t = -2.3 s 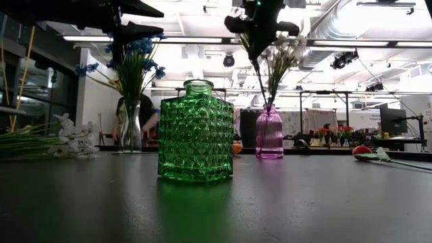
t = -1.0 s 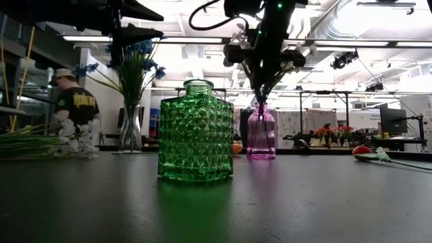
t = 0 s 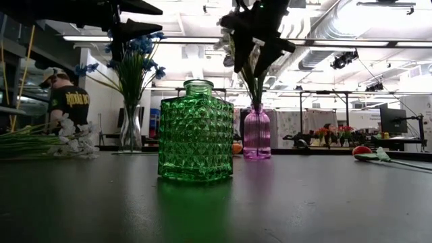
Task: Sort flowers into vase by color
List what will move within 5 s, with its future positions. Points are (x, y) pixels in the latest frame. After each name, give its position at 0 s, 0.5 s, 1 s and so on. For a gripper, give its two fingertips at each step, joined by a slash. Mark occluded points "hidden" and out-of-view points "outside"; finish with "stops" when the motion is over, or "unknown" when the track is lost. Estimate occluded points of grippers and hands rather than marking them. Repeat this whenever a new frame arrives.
white flower bunch: (46, 142) (46, 142) (46, 142) (46, 142) (46, 142) (47, 144) (47, 142) (57, 140) (99, 92) (150, 22) (181, 7)
left gripper: (163, 12)/(163, 28) outside outside outside outside (1, 138)/(0, 135) (3, 147)/(0, 144) (4, 147)/(0, 145) (70, 108)/(66, 108) (120, 32)/(116, 31) outside
right gripper: (236, 73)/(257, 78) (258, 67)/(277, 71) (280, 60)/(297, 64) (302, 54)/(317, 57) (294, 68)/(310, 72) (292, 67)/(308, 72) (290, 67)/(306, 72) (292, 64)/(308, 69) (311, 78)/(323, 79) (291, 108)/(295, 111) (274, 127)/(277, 129)

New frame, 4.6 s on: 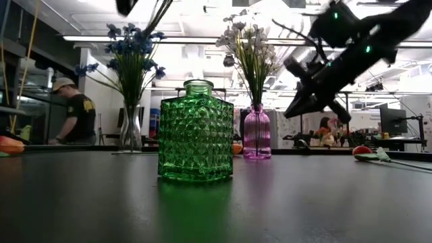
pink ribbed glass vase: (257, 133) (257, 133) (244, 133) (244, 133) (244, 133) (245, 133) (247, 133) (249, 133) (252, 133) stops
white flower bunch: (248, 65) (248, 65) (236, 63) (236, 63) (236, 63) (236, 63) (239, 63) (243, 63) (247, 63) stops
white flower bunch: (159, 8) (187, 7) (194, 12) (187, 17) (181, 21) (179, 25) (184, 25) (191, 24) (198, 25) (205, 26) (209, 27)
left gripper: (127, 16)/(123, 15) outside outside outside outside (200, 48)/(197, 51) (204, 47)/(202, 50) (210, 44)/(208, 48) (216, 43)/(213, 46) (221, 42)/(219, 45) (224, 42)/(222, 45)
right gripper: (284, 115)/(287, 118) (271, 130)/(275, 132) (257, 120)/(260, 123) (263, 101)/(266, 104) (270, 82)/(272, 85) (273, 71)/(275, 74) (273, 72)/(275, 74) (274, 74)/(277, 77) (280, 85)/(284, 89) (280, 96)/(289, 104) (265, 107)/(279, 116)

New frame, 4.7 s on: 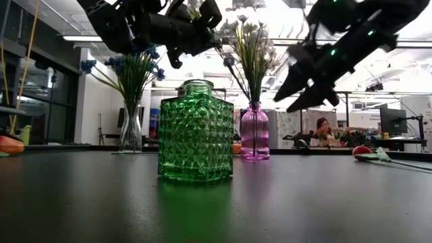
pink ribbed glass vase: (254, 133) (254, 133) (254, 132) (254, 131) (252, 130) (251, 129) (252, 128) (251, 127) (250, 127) stops
white flower bunch: (250, 63) (250, 63) (249, 63) (248, 63) (247, 61) (246, 60) (244, 59) (243, 58) (244, 55) (244, 53) (245, 50)
white flower bunch: (205, 26) (211, 27) (216, 28) (219, 24) (222, 19) (225, 14) (226, 23) (231, 31) (242, 35) (249, 38) (252, 40)
left gripper: (221, 43)/(219, 45) (226, 42)/(224, 46) (230, 42)/(228, 46) (232, 37)/(230, 41) (233, 31)/(231, 35) (234, 24)/(232, 28) (234, 39)/(232, 43) (236, 50)/(234, 54) (245, 57)/(243, 61) (250, 65)/(246, 71) (251, 72)/(244, 81)
right gripper: (274, 101)/(287, 111) (260, 111)/(275, 118) (247, 121)/(263, 125) (242, 123)/(259, 126) (241, 121)/(258, 125) (240, 120)/(257, 124) (240, 120)/(256, 124) (240, 119)/(256, 123) (239, 118)/(255, 123) stops

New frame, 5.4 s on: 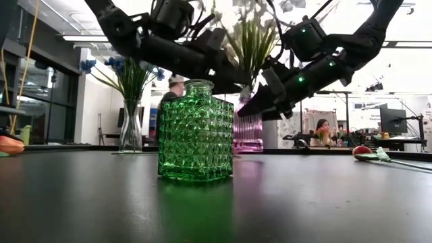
pink ribbed glass vase: (247, 123) (261, 127) (272, 131) (278, 133) stops
white flower bunch: (245, 48) (251, 56) (260, 65) (274, 71) (278, 71) (274, 71) stops
white flower bunch: (255, 42) (259, 51) (267, 61) (279, 69) (284, 69) stops
left gripper: (252, 79)/(242, 90) (231, 76)/(221, 85) (218, 75)/(207, 83) (218, 77)/(205, 85) (218, 78)/(205, 86) (218, 78)/(205, 86) (217, 75)/(205, 84) (215, 72)/(205, 81) (215, 71)/(206, 82) (216, 65)/(210, 81) (217, 65)/(208, 81)
right gripper: (237, 114)/(253, 119) (250, 120)/(266, 122) (261, 124)/(277, 126) (266, 126)/(284, 130) (266, 124)/(284, 131) (267, 126)/(286, 133) (286, 131)/(301, 137) (311, 126)/(323, 133) (315, 114)/(333, 131) (335, 120)/(360, 143) (356, 123)/(378, 146)

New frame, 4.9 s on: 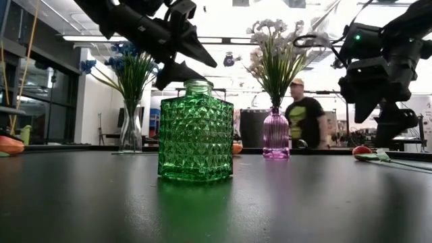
red flower with green stem: (386, 159) (386, 159) (386, 159) (386, 159) (386, 159) (386, 159) (386, 159) (388, 159) (377, 136) hidden hidden
left gripper: (217, 66)/(209, 82) (214, 58)/(204, 78) (213, 53)/(203, 75) (213, 48)/(203, 72) (212, 45)/(203, 70) (212, 46)/(203, 70) (211, 46)/(203, 70) (211, 47)/(203, 70) (205, 23)/(197, 33) outside outside
right gripper: (356, 123)/(377, 146) (355, 124)/(379, 147) (361, 135)/(393, 154) (368, 148)/(410, 161) (371, 155)/(419, 166) (369, 156)/(417, 165) (366, 156)/(414, 165) (384, 163)/(407, 165) (388, 143)/(395, 143) (343, 82)/(348, 82) (301, 36)/(306, 36)

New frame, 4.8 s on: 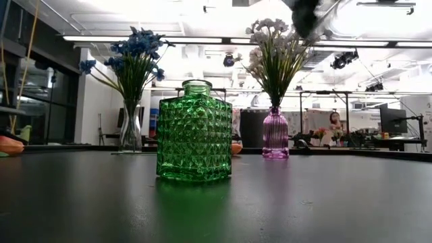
green textured glass vase: (194, 134) (191, 134) (189, 134) stops

